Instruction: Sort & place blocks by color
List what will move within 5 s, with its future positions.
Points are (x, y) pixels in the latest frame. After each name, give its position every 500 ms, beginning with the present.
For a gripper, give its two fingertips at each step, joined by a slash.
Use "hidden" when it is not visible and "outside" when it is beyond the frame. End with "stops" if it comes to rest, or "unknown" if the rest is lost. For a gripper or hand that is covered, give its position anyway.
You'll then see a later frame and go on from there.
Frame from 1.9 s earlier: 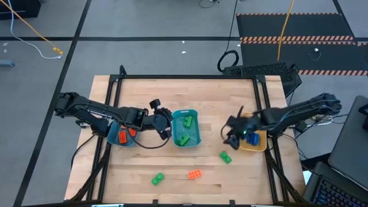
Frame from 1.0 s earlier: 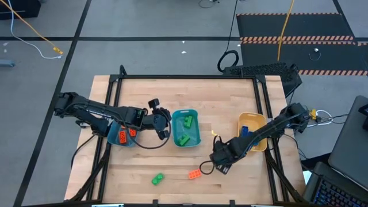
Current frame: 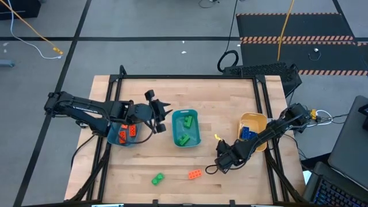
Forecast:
robot's left gripper: (171, 105)/(172, 110) (173, 104)/(174, 109) (168, 108)/(170, 113) (166, 117)/(167, 122) (161, 147)/(161, 152) (153, 161)/(154, 166) (157, 168)/(159, 175) (155, 167)/(162, 178) (154, 171)/(159, 180) (156, 157)/(158, 162) (181, 124)/(183, 129)
robot's right gripper: (225, 160)/(228, 155) (214, 152)/(215, 148) (190, 132)/(191, 127) (186, 131)/(189, 116) (186, 122)/(191, 109) (185, 119)/(191, 105) (193, 109)/(199, 96) (204, 98)/(213, 85) (206, 98)/(215, 85) (205, 102)/(214, 88) (205, 102)/(214, 89)

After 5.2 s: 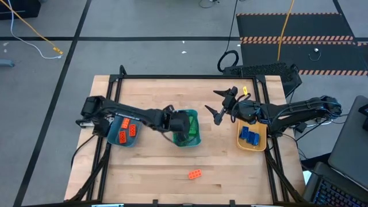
orange block: (195, 174) (195, 174) (195, 174) (195, 174) (195, 174) (195, 173) (194, 164) (190, 144) (184, 124) (171, 110) hidden
robot's left gripper: (181, 119)/(184, 126) (185, 120)/(190, 132) (194, 152)/(196, 163) (194, 165)/(195, 176) (193, 168)/(193, 179) (192, 169)/(193, 180) (190, 163)/(192, 173) (194, 161)/(194, 167) (179, 124)/(181, 130) (159, 110)/(162, 114) (129, 119)/(133, 122)
robot's right gripper: (205, 105)/(214, 91) (207, 105)/(215, 92) (211, 102)/(220, 88) (211, 100)/(220, 87) (212, 99)/(221, 86) (212, 99)/(221, 86) (212, 100)/(221, 87) (212, 100)/(221, 87) (212, 100)/(221, 87) stops

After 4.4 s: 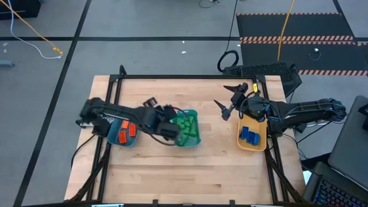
orange block: (171, 110) hidden hidden hidden hidden hidden hidden (130, 125) stops
robot's left gripper: (164, 111)/(167, 116) (132, 117)/(136, 121) (122, 120)/(127, 124) (121, 119)/(131, 126) (156, 125)/(163, 133) (144, 123)/(151, 129) (143, 120)/(150, 126) (164, 113)/(170, 121) (161, 107)/(167, 114) (166, 115)/(171, 122) (169, 114)/(175, 122)
robot's right gripper: (214, 99)/(224, 86) (215, 99)/(224, 86) (215, 99)/(224, 87) (215, 99)/(224, 86) (214, 99)/(224, 87) (214, 101)/(223, 89) (214, 101)/(223, 89) (218, 100)/(227, 89) (207, 110)/(215, 98) (202, 114)/(209, 102) (201, 123)/(206, 111)

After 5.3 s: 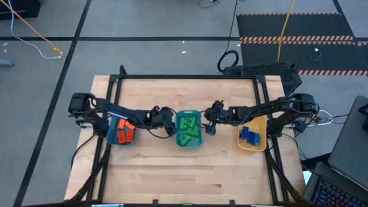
robot's left gripper: (170, 116)/(176, 123) (170, 116)/(175, 123) (165, 114)/(170, 122) (166, 114)/(171, 121) (166, 115)/(171, 123) (164, 109)/(169, 117) (169, 108)/(172, 118) (159, 113)/(161, 120) (151, 120)/(151, 120) (146, 123)/(146, 123) (143, 126)/(143, 127)
robot's right gripper: (201, 123)/(206, 111) (201, 126)/(205, 114) (214, 130)/(218, 118) (237, 139)/(239, 125) (239, 141)/(240, 128) (236, 140)/(237, 126) (216, 136)/(218, 121) (222, 126)/(224, 116) (229, 125)/(229, 125) stops

